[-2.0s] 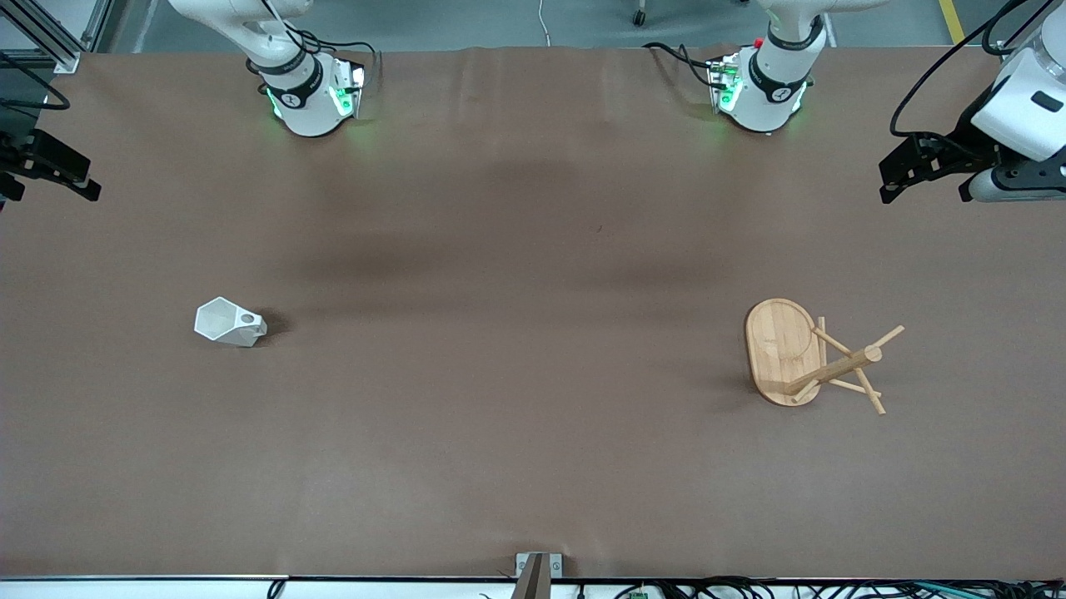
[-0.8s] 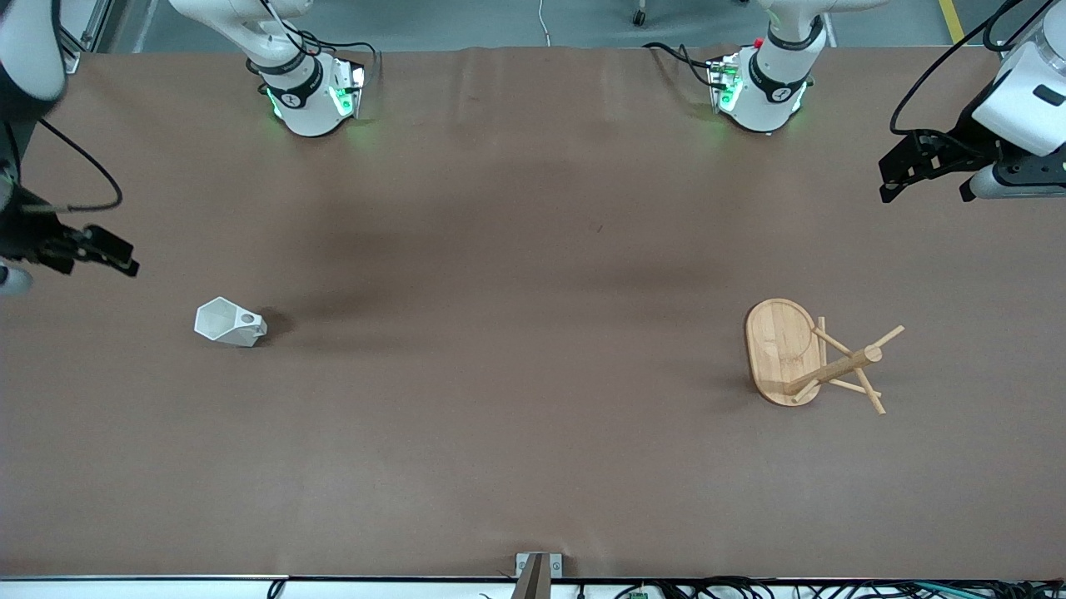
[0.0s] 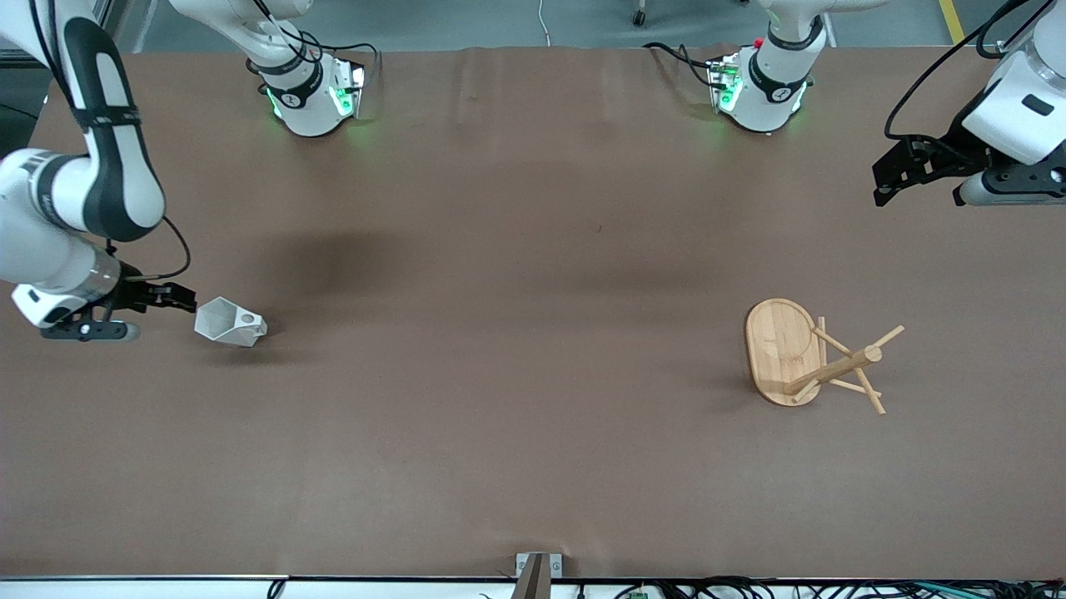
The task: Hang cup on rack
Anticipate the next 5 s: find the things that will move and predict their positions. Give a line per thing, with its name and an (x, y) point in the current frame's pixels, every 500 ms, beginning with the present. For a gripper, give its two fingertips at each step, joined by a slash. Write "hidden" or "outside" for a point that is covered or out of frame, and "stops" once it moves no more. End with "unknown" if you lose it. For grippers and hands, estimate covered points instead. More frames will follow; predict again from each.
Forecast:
white faceted cup: (228, 323) (228, 323) (228, 323) (212, 305) (240, 289) (326, 272) (428, 244) (500, 225) (541, 208) (562, 182) (568, 175)
robot's left gripper: (880, 200)/(953, 199) (862, 197)/(935, 198) (862, 197)/(935, 198) (863, 198)/(936, 199) (864, 198)/(937, 199) (829, 194)/(901, 201) (717, 203)/(779, 234) (647, 170)/(689, 219) (607, 136)/(639, 189) (591, 131)/(617, 188) (581, 137)/(603, 194)
robot's right gripper: (143, 306)/(189, 306) (177, 312)/(215, 309) (191, 316)/(208, 315) (197, 310)/(198, 310) (182, 276)/(183, 275) (298, 276)/(299, 275) (402, 250)/(403, 249) (479, 236)/(479, 234) (516, 216)/(516, 215) (537, 193)/(537, 192) (545, 184)/(545, 183)

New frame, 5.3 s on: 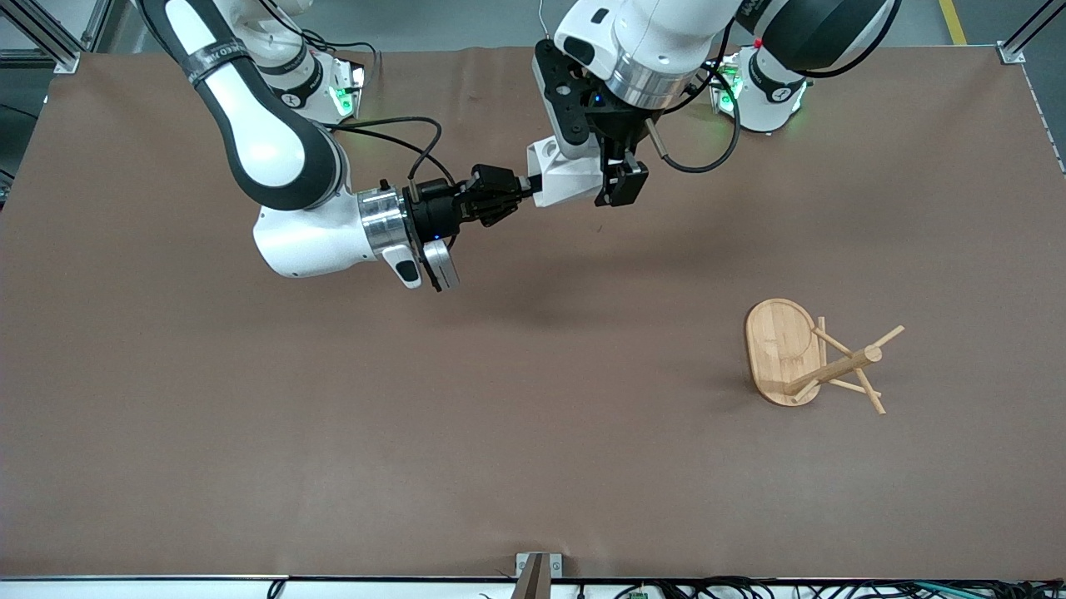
white faceted cup: (571, 171) (574, 177) (603, 205) (687, 268) (763, 305) (774, 314) (784, 323) (773, 317) (767, 321) (774, 323) (787, 326)
robot's left gripper: (582, 143)/(602, 200) (584, 151)/(600, 195) (583, 158)/(616, 196) (688, 239)/(736, 263) (760, 274)/(810, 290) (766, 305)/(812, 314) (762, 297)/(806, 304) (753, 291)/(795, 298) (751, 295)/(791, 307) (760, 296)/(799, 310) (774, 299)/(814, 313)
robot's right gripper: (547, 182)/(547, 181) (548, 185)/(548, 184) (544, 204)/(546, 187) (419, 273)/(425, 242) (250, 298)/(267, 277) (114, 291)/(161, 274) (37, 244)/(103, 239) outside/(74, 204) outside/(68, 181) (12, 193)/(87, 192) (25, 194)/(99, 195)

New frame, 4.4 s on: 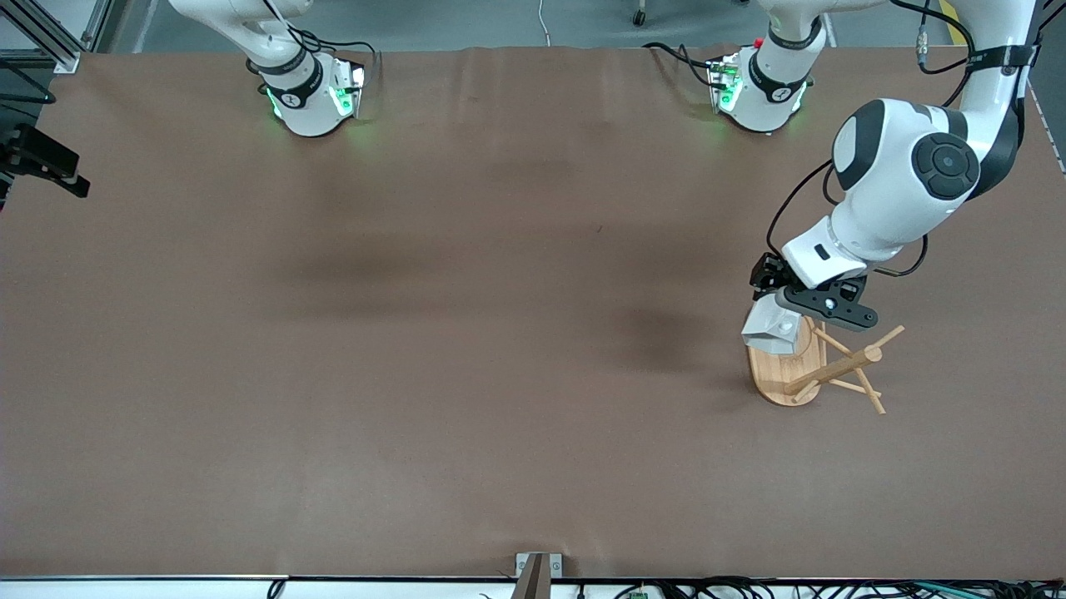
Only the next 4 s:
white faceted cup: (773, 323) (785, 326) (798, 329) (806, 336) (810, 346) stops
robot's left gripper: (759, 296)/(799, 309) (774, 299)/(813, 313) (783, 301)/(822, 315) (790, 307)/(828, 322) (797, 318)/(836, 334) (796, 318)/(846, 339) (812, 282)/(869, 297) (866, 216)/(938, 227) (880, 186)/(955, 191)

